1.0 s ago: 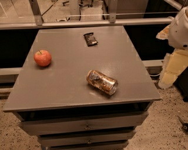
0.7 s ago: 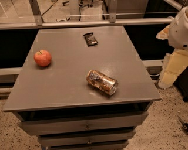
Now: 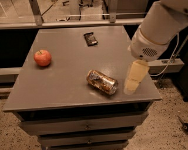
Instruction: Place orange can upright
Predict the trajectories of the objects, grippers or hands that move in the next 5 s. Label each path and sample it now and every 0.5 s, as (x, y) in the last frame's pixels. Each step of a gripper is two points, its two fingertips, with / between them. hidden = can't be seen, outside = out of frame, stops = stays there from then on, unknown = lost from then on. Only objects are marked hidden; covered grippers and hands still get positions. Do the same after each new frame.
orange soda can: (102, 82) (102, 82) (102, 82) (102, 82) (102, 82) (104, 70) (104, 59) (104, 53) (104, 52) (104, 58) (104, 64)
robot gripper: (128, 93)/(129, 48) (106, 97)/(111, 55) (97, 96)/(103, 61) (93, 92)/(100, 68) (90, 88)/(98, 75) (89, 75)/(96, 62) (90, 61)/(95, 48) (91, 54)/(96, 40) (92, 52)/(97, 37) (94, 58)/(97, 43) (96, 64)/(98, 49)

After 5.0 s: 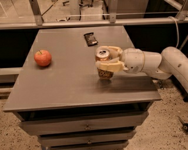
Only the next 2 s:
orange soda can: (104, 64) (106, 68) (110, 70) stops
robot gripper: (96, 64)/(98, 49) (100, 72)/(100, 51) (109, 84)/(104, 48) (122, 81)/(116, 43) (136, 77)/(129, 38)

